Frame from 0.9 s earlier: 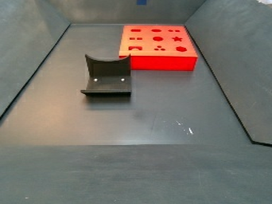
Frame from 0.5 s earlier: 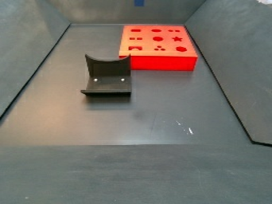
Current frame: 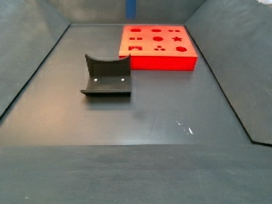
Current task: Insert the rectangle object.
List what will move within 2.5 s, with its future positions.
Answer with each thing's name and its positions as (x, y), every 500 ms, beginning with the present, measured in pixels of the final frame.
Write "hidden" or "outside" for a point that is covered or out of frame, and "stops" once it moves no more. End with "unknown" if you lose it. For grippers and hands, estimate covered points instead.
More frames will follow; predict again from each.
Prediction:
blue rectangular peg: (131, 8) (136, 12) (137, 13) (137, 14) (136, 15) (135, 16)

